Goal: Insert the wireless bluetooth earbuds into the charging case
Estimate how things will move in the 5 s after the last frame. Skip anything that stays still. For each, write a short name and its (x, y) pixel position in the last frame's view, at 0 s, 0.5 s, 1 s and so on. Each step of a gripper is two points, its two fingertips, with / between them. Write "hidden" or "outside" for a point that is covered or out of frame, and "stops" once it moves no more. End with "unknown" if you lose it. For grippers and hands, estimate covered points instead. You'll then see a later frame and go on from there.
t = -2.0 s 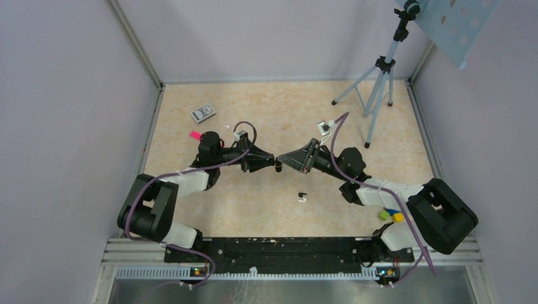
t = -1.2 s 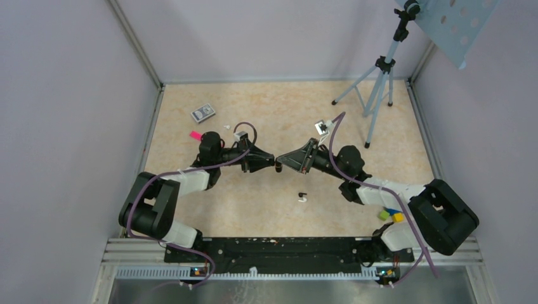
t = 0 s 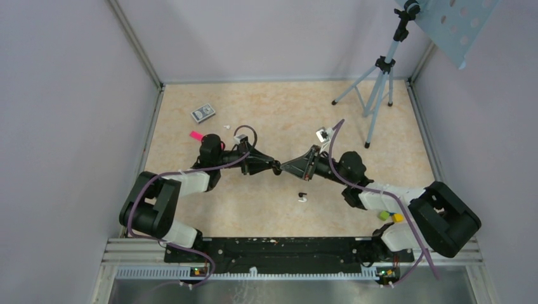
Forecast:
black charging case: (277, 168) (276, 168) (278, 163) (279, 159) (279, 159) (279, 158) (279, 157) (278, 157) (278, 158) (278, 162) (280, 154)
robot's right gripper: (281, 166)/(281, 165) (279, 167)/(282, 165) (282, 170)/(288, 167) (284, 166)/(290, 163) (282, 163)/(290, 160) (282, 161)/(289, 158) (282, 159)/(290, 157) (284, 158)/(292, 156) (285, 158)/(293, 157) (290, 150)/(298, 150) (291, 154)/(297, 162)

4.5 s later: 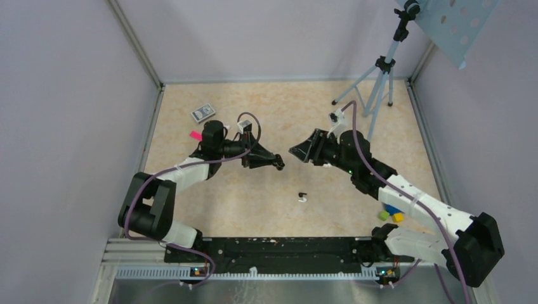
black charging case: (278, 162) (280, 154) (282, 152) (282, 151) (282, 153) (282, 155) (282, 156) (282, 157) (282, 159) (283, 161) (284, 165)
robot's right gripper: (290, 149)/(299, 150) (291, 154)/(297, 162) (287, 157)/(291, 164) (285, 158)/(287, 163) (285, 159)/(286, 162) (286, 160)/(287, 163) (287, 161)/(288, 164) (288, 162)/(290, 164) (287, 162)/(290, 165) (287, 163)/(289, 165) (288, 158)/(294, 162)

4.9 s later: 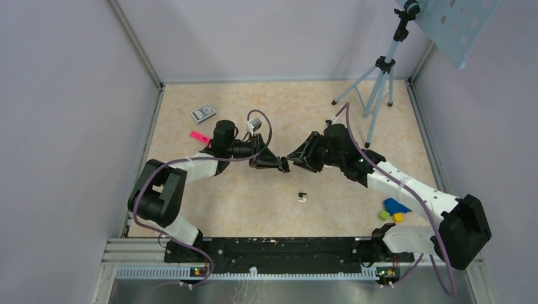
black charging case: (284, 165) (283, 167) (283, 167) (283, 165) (283, 165) (283, 166) (283, 166) (283, 168) (283, 171) (282, 174) (282, 175)
robot's right gripper: (288, 157)/(293, 162) (290, 165)/(298, 163) (288, 167)/(297, 169) (286, 170)/(296, 173) (285, 168)/(292, 170) (286, 171)/(290, 173) (287, 172)/(290, 173) (287, 174)/(289, 174) (286, 177)/(289, 176) stops

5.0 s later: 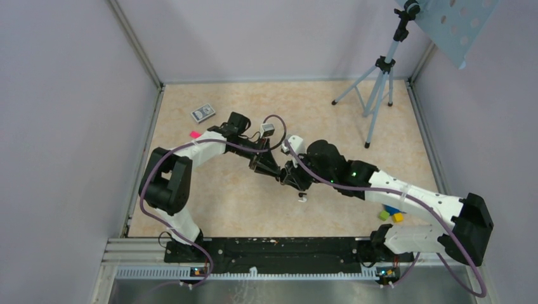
black charging case: (282, 175) (283, 176) (283, 176) (284, 176) (285, 176) (286, 176) (286, 176) (286, 177) (283, 175) (265, 178) (265, 177)
robot's left gripper: (280, 175)/(281, 172) (281, 175)/(283, 172) (281, 175)/(283, 172) (281, 175)/(283, 172) (282, 174)/(283, 171) (283, 174)/(284, 172) (283, 175)/(285, 172) (283, 176)/(285, 173) (280, 174)/(282, 171) (262, 177)/(264, 175) (262, 177)/(264, 174)
robot's right gripper: (284, 180)/(286, 178) (283, 183)/(287, 177) (284, 181)/(292, 171) (283, 177)/(299, 165) (289, 178)/(294, 177) (286, 180)/(290, 180) (288, 180)/(289, 179) (290, 180)/(291, 180) (300, 177)/(309, 175) (301, 195)/(310, 191) (300, 195)/(306, 191)

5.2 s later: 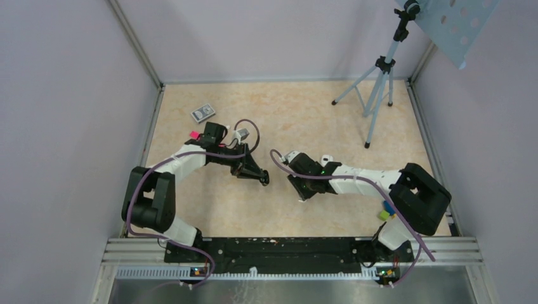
black charging case: (265, 177) (265, 177) (267, 176) (272, 176) (277, 174) (280, 169) stops
robot's left gripper: (262, 177)/(264, 174) (262, 176)/(264, 174) (263, 176)/(265, 173) (266, 176)/(267, 174) (275, 173)/(276, 171) (278, 165)/(279, 162) stops
robot's right gripper: (301, 194)/(305, 191) (303, 187)/(306, 185) (302, 189)/(307, 186) (304, 182)/(307, 181) (298, 153)/(301, 152) (285, 149)/(288, 147) (286, 147)/(288, 146) (283, 149)/(285, 148) (281, 148)/(284, 147) (282, 151)/(284, 150) (280, 152)/(282, 151)

